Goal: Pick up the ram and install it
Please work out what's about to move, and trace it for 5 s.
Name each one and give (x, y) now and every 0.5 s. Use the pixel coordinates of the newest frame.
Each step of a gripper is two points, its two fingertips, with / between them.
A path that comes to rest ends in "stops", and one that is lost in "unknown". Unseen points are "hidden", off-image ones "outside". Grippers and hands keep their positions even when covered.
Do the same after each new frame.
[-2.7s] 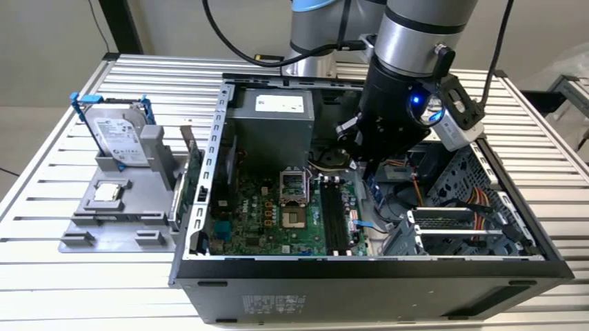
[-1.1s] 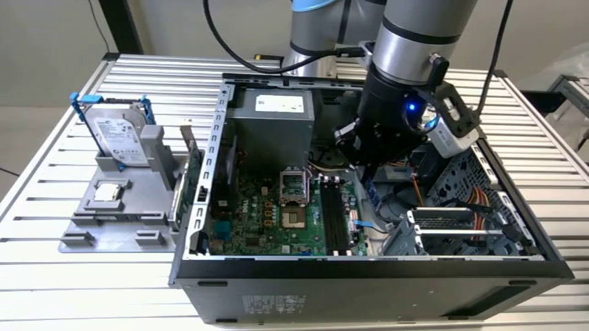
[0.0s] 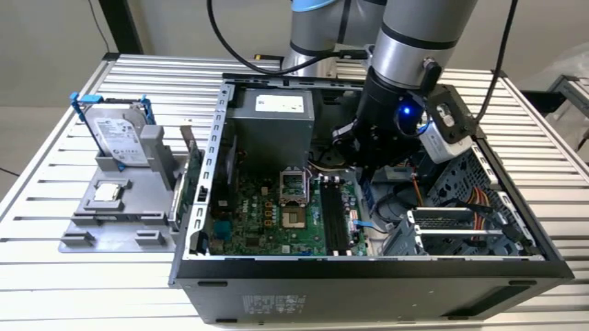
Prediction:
blue RAM stick: (366, 189) (365, 190) (364, 191) (363, 192) (363, 193) (362, 195) (361, 196) (360, 199) (359, 201) stops
gripper: (362, 181)/(362, 181) (362, 181)/(362, 181) (361, 182)/(361, 182) (361, 183)/(361, 183) (360, 184)/(360, 184) (360, 186)/(360, 186) (359, 188)/(359, 188) (358, 190)/(358, 190) (357, 191)/(357, 191) (356, 193)/(356, 193) (355, 195)/(355, 195)

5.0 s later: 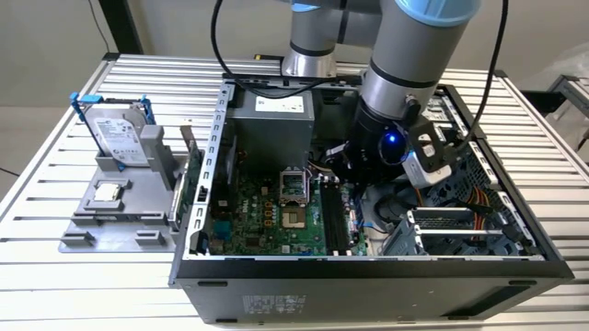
blue RAM stick: (356, 204) (355, 205) (355, 206) (354, 206) (354, 207) (353, 209) (352, 211) (351, 212) stops
gripper: (355, 195)/(355, 195) (354, 196)/(354, 196) (353, 196)/(353, 196) (352, 197)/(352, 197) (353, 199)/(353, 199) (352, 201)/(352, 201) (351, 203)/(351, 203) (350, 204)/(350, 204) (349, 206)/(349, 206) stops

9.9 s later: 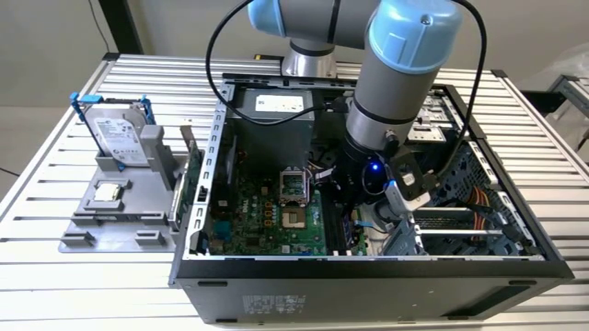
gripper: (344, 213)/(344, 213) (344, 213)/(344, 213) (371, 210)/(320, 208) (371, 209)/(321, 208) (373, 205)/(322, 203) (375, 201)/(323, 199) (348, 203)/(348, 203) (348, 202)/(348, 202) stops

